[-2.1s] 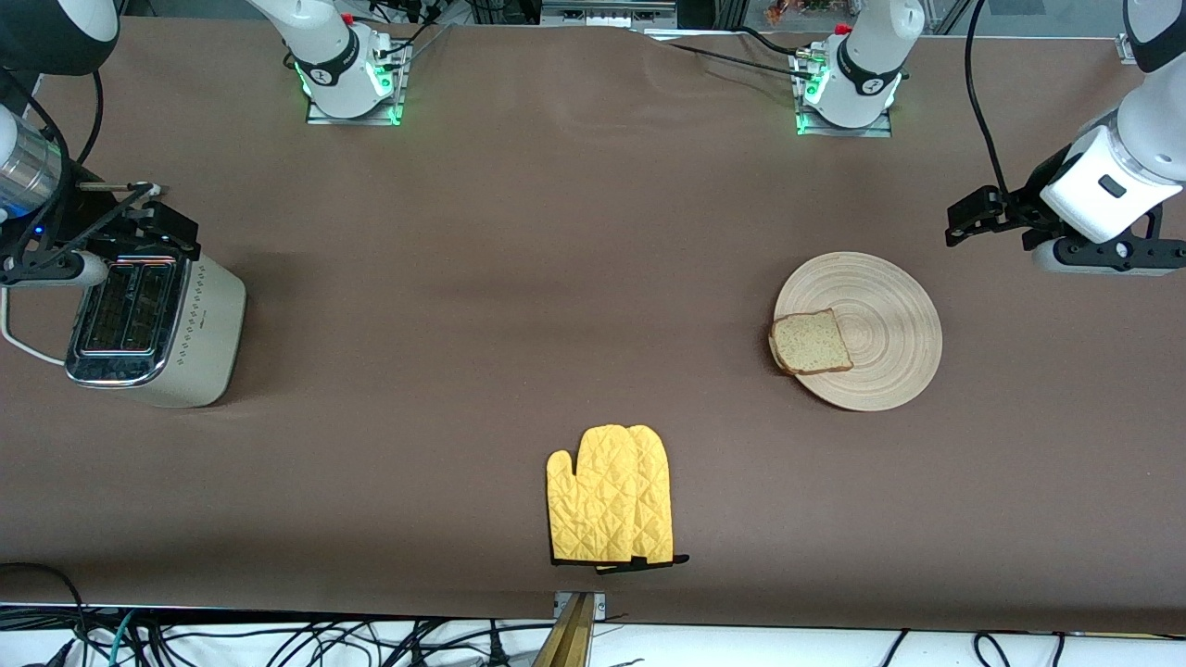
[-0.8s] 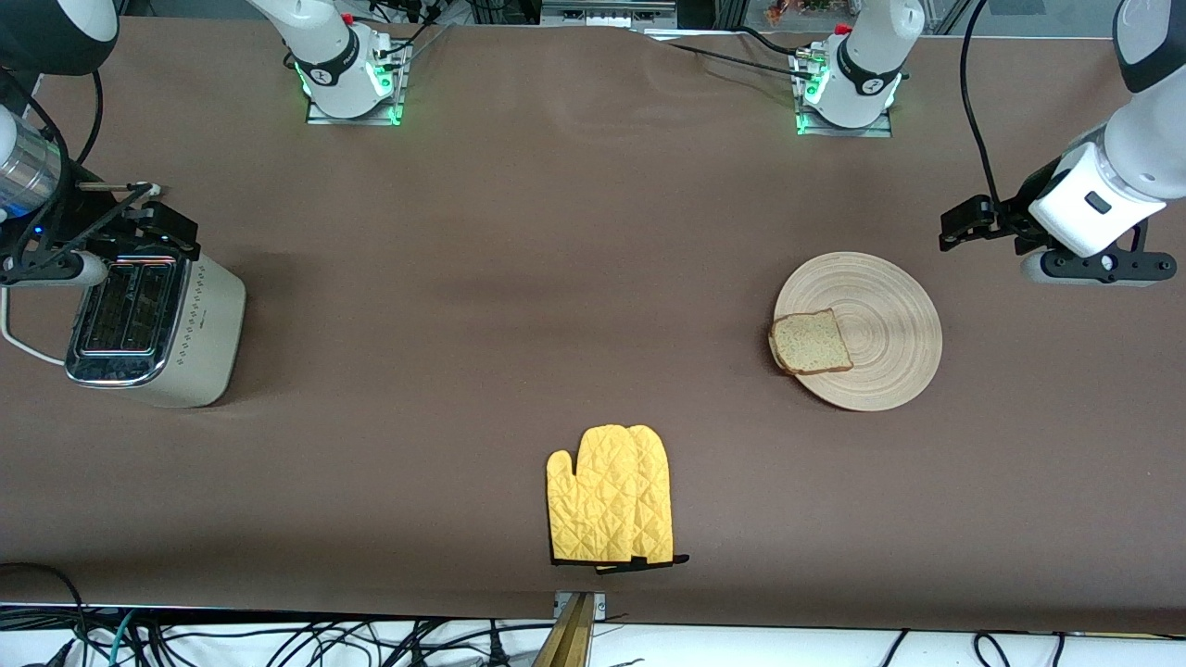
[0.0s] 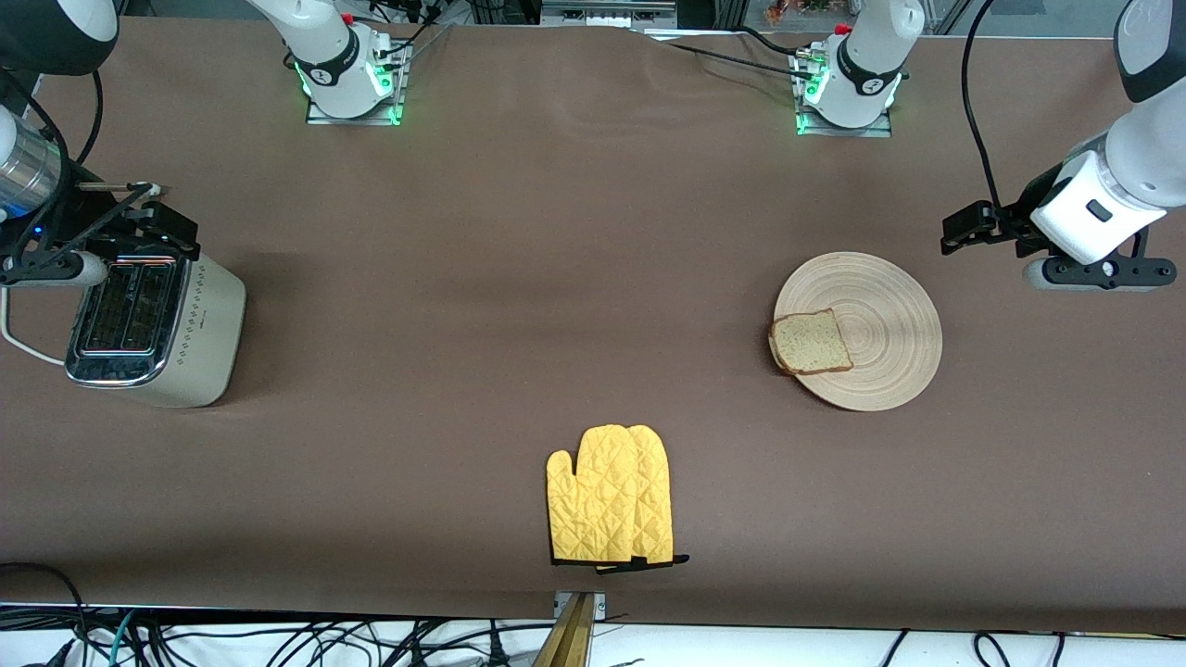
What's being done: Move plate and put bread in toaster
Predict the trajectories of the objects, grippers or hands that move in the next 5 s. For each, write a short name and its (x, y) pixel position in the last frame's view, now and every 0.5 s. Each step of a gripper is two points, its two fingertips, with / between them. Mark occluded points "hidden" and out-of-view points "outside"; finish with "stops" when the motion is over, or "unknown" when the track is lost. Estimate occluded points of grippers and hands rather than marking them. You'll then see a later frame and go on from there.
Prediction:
round wooden plate: (858, 332) (858, 332) (858, 332) (858, 332) (858, 332) (858, 332) (858, 332) (856, 332) (807, 339) (717, 329) (621, 315)
slice of bread: (810, 343) (810, 343) (810, 343) (810, 343) (810, 343) (810, 343) (808, 343) (806, 352) (757, 358) (680, 349) (601, 335)
robot's left gripper: (947, 246)/(1015, 248) (984, 254)/(1043, 259) (1022, 274)/(1057, 288) (1009, 296)/(1021, 304) (966, 313)/(974, 320) (934, 325)/(937, 330) (910, 332)/(913, 335) (909, 337)/(910, 338) (875, 348)/(875, 349) (753, 342)/(753, 344) (679, 329)/(680, 332)

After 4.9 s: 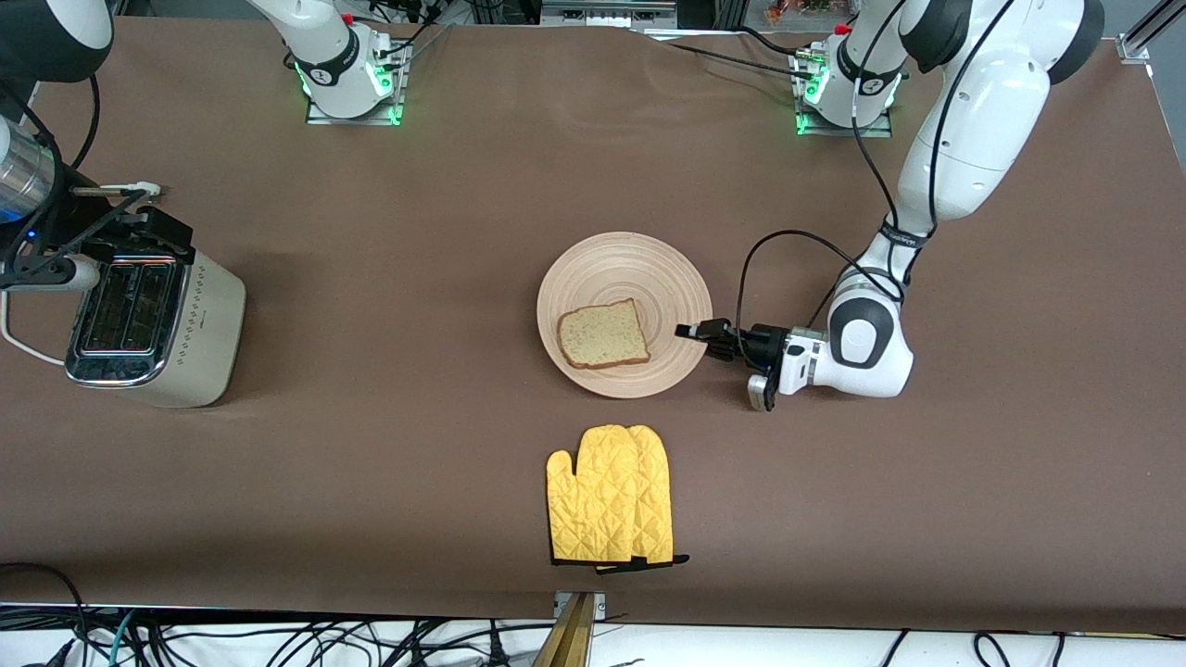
round wooden plate: (623, 315) (611, 313) (590, 313) stops
slice of bread: (602, 335) (589, 332) (568, 333) stops
robot's left gripper: (677, 328)/(678, 330) (666, 326)/(667, 328) (641, 325)/(642, 328) (649, 326)/(661, 341) (767, 333)/(790, 367) (872, 331)/(909, 370) (956, 294)/(1015, 336) (971, 252)/(1047, 267) (978, 249)/(1054, 261) stops
robot's right gripper: (114, 259)/(188, 259) (109, 258)/(184, 259) (107, 261)/(181, 262) (106, 262)/(180, 263) (126, 271)/(198, 271) (221, 285)/(286, 277) (343, 317)/(399, 302) (442, 342)/(493, 325) (491, 347)/(539, 331) (509, 351)/(555, 334) (517, 353)/(562, 337)

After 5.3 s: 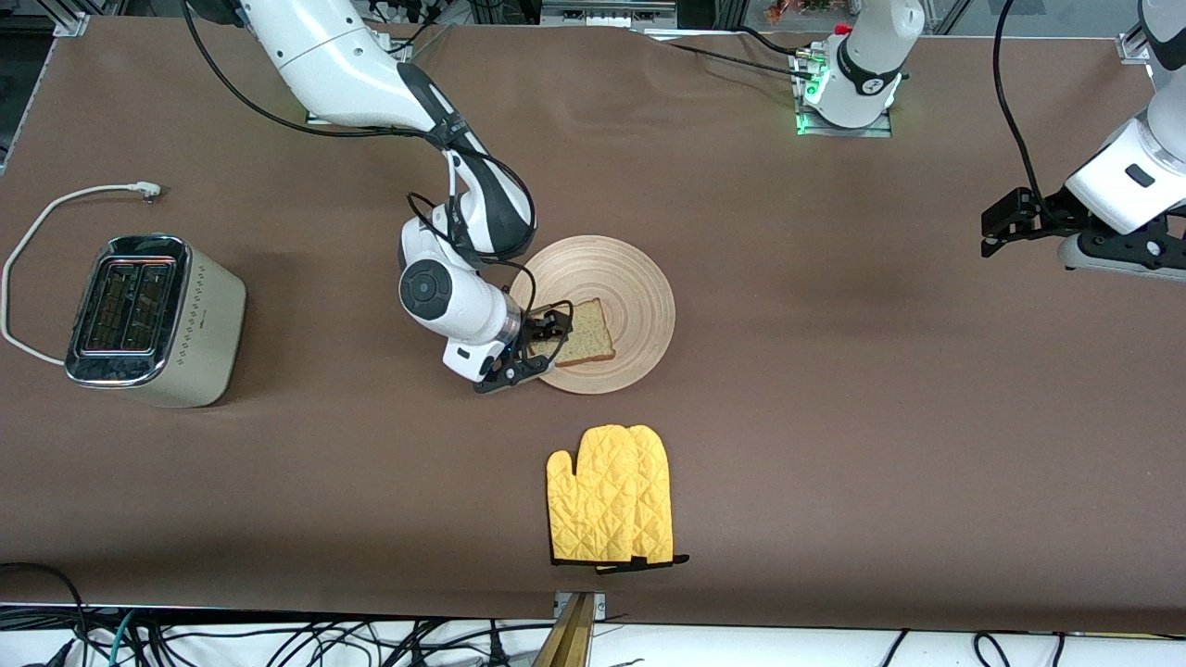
robot's right gripper: (518, 353)/(563, 337) (533, 351)/(578, 333) (532, 350)/(577, 332) (530, 347)/(574, 329) (530, 346)/(574, 329) (534, 345)/(568, 332) (534, 345)/(568, 332) (536, 345)/(566, 333) (543, 343)/(560, 336) (552, 340)/(557, 338) (559, 344)/(563, 343)

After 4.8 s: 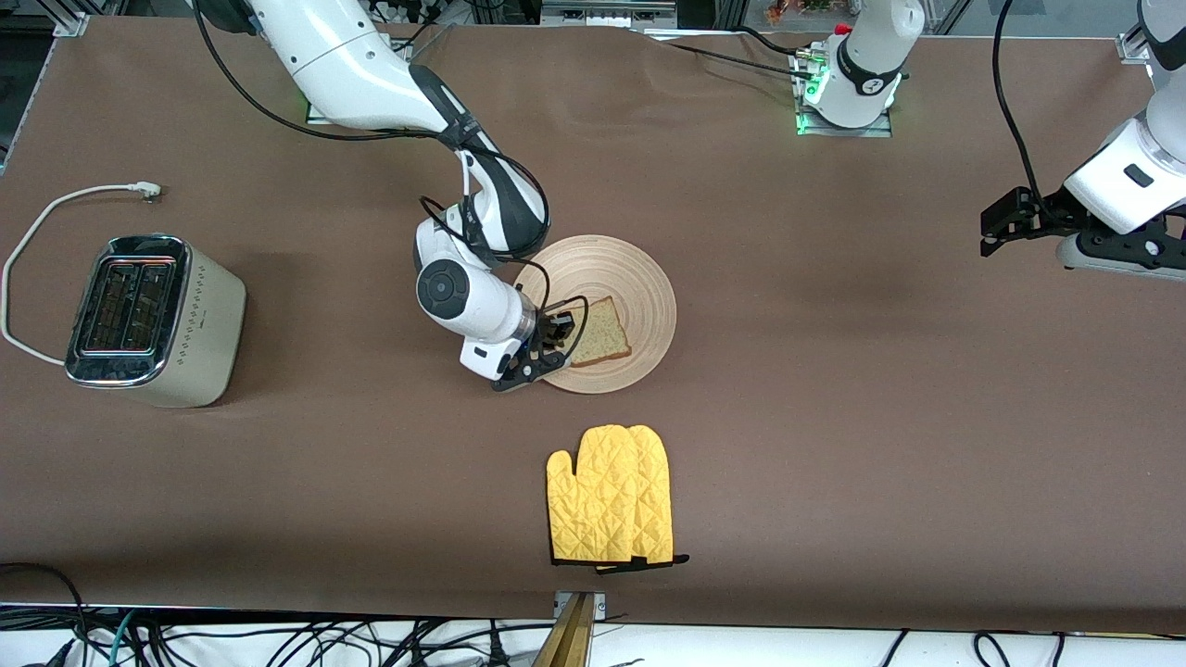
slice of bread: (589, 333) (578, 346) (550, 338) (467, 328) (310, 307) (153, 275) (58, 263) (29, 280) (39, 300) (52, 311) (65, 308)
robot's right gripper: (555, 344)/(559, 343) (560, 339)/(564, 337) (549, 327)/(554, 325) (433, 321)/(438, 319) (278, 299)/(284, 298) (108, 263)/(116, 263) outside/(1, 249) outside outside/(1, 293) (15, 304)/(23, 304) (22, 301)/(30, 301)

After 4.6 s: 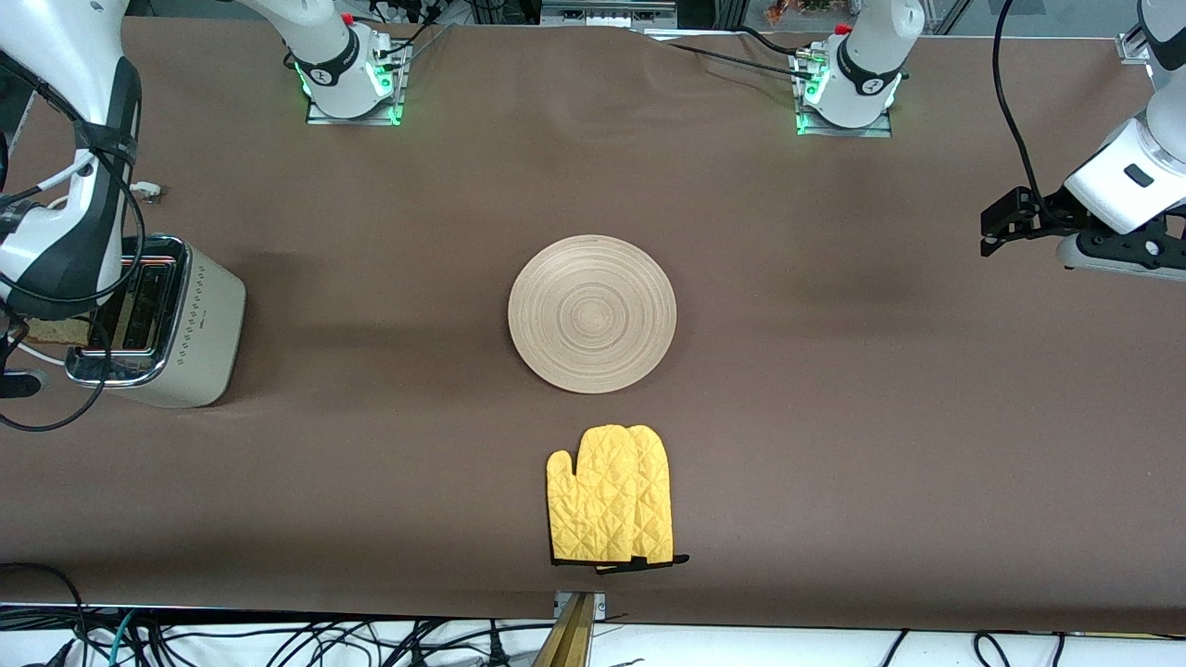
slice of bread: (54, 311) (69, 307) (77, 302) (71, 299) (75, 301) (79, 305) (81, 310) (85, 312) stops
robot's right gripper: (16, 305)/(25, 305) (26, 299)/(35, 299) (34, 295)/(41, 295) (17, 289)/(25, 289) (21, 294)/(29, 295) (23, 305)/(30, 305) (39, 312)/(46, 312) (63, 322)/(70, 322) (75, 328)/(90, 328) (58, 332)/(112, 333) (40, 337)/(117, 336)

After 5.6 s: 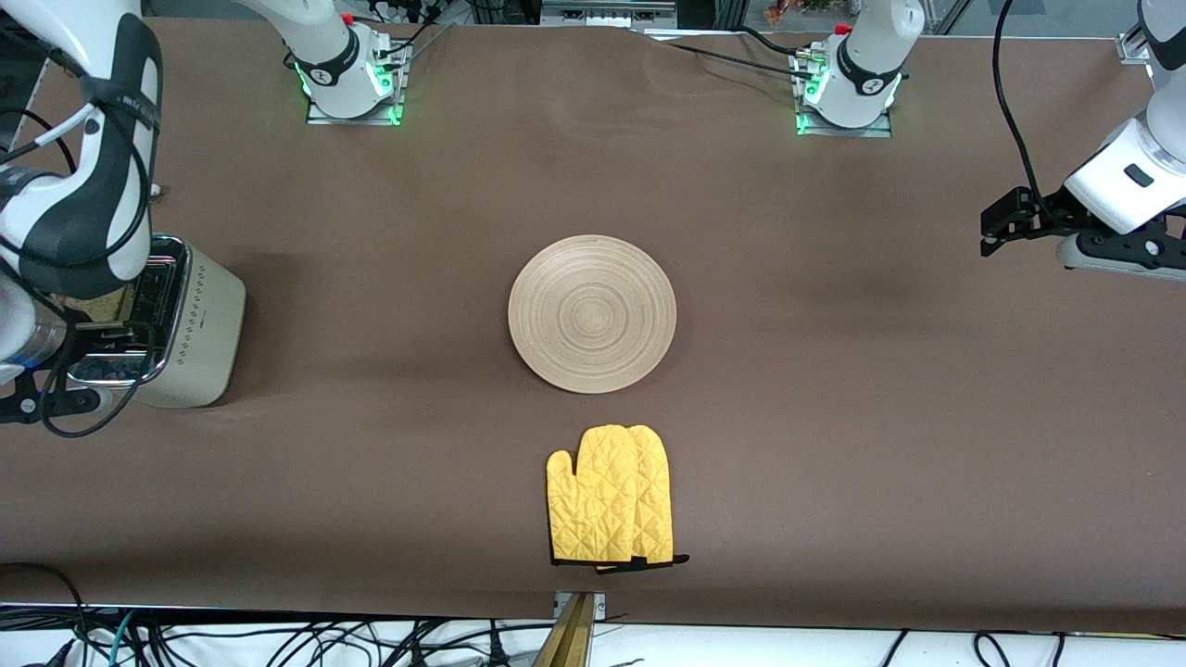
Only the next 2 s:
robot's right gripper: (75, 352)/(152, 345) (128, 359)/(200, 345) (133, 339)/(204, 331) (105, 298)/(172, 296) (103, 278)/(176, 274)

